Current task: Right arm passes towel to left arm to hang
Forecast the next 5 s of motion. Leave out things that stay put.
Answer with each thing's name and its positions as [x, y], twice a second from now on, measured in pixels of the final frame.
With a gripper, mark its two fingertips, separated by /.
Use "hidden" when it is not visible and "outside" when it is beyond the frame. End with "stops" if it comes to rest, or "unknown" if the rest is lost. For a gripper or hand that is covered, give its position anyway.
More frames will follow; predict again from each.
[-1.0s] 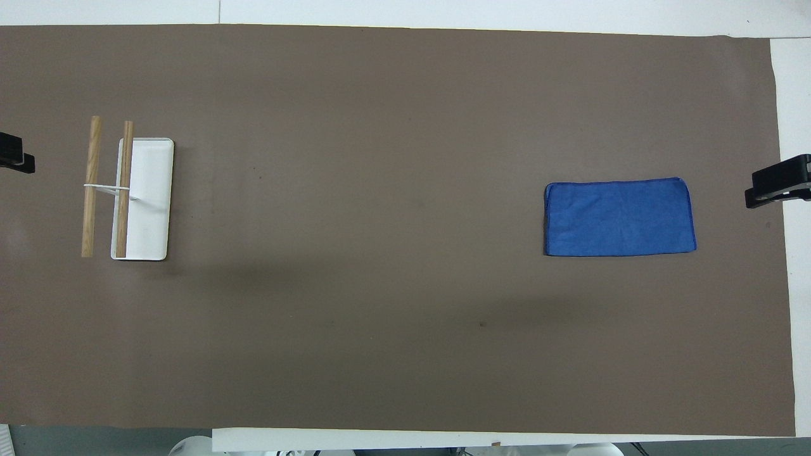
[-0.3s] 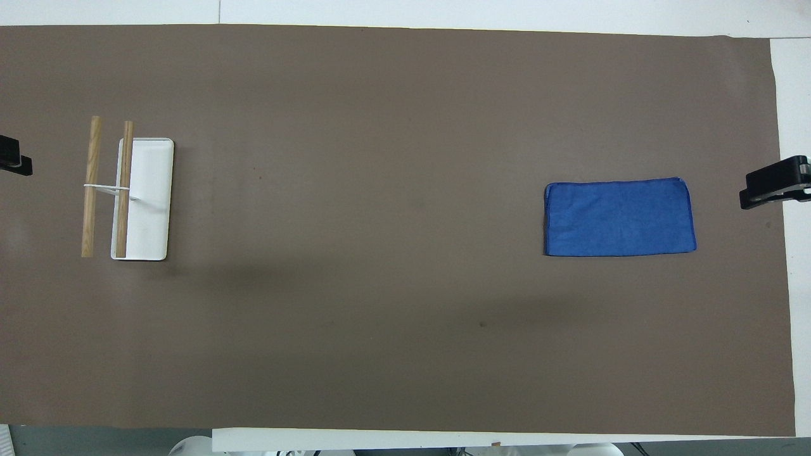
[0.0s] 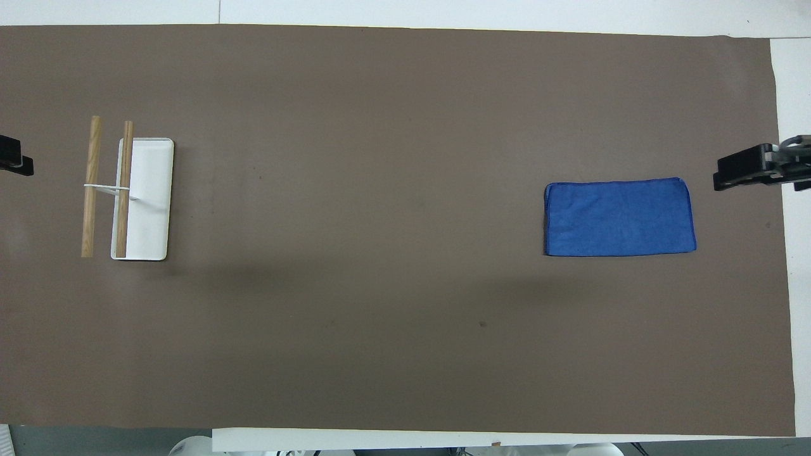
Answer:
blue towel: [620, 218] [620, 218] [620, 218] [620, 218] [616, 219] [601, 204] [529, 204] [426, 211] [348, 213] [317, 218] [312, 220]
robot's left gripper: [20, 166]/outside [20, 166]/outside [21, 167]/outside [20, 172]/outside [22, 177]/outside [11, 181]/outside [10, 180]/outside [57, 151]/outside [187, 148]/[148, 193] [263, 157]/[233, 201] [280, 185]/[268, 202]
robot's right gripper: [798, 183]/[722, 184] [671, 195]/[619, 198] [651, 223]/[609, 226] [645, 231]/[610, 234] [629, 231]/[623, 232] [630, 212]/[624, 213] [539, 205]/[534, 203] [424, 207]/[421, 202] [356, 201]/[354, 194] [329, 213]/[327, 207] [329, 214]/[327, 207]

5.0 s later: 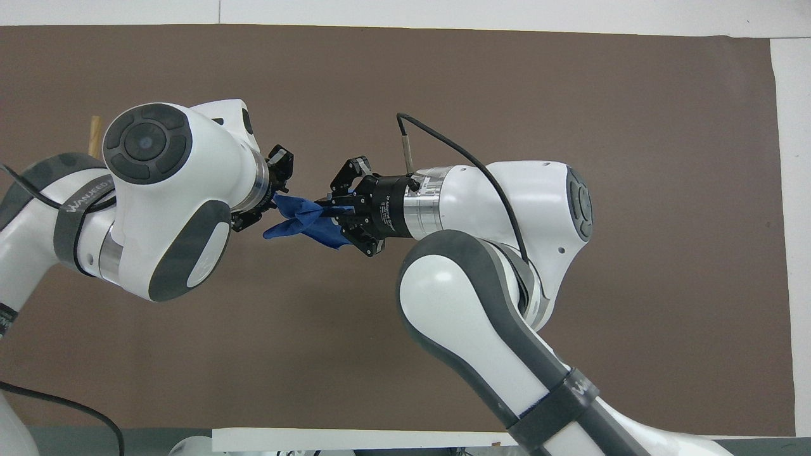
blue towel: [312, 220] [311, 220] [298, 216] [218, 174] [106, 165] [96, 168] [95, 168] [93, 167] [92, 165] [120, 168] [120, 168]
robot's left gripper: [280, 184]/[267, 203] [276, 196]/[275, 197] [263, 177]/[263, 178] [145, 143]/[144, 144] outside outside outside outside outside [19, 131]/outside [45, 158]/outside
robot's right gripper: [329, 214]/[327, 207] [329, 214]/[327, 207] [361, 233]/[340, 200] [540, 190]/[488, 182] [734, 165]/[667, 168] outside/[747, 194] outside/[758, 199] outside/[747, 195] outside/[751, 196] outside/[762, 196] outside/[765, 197]

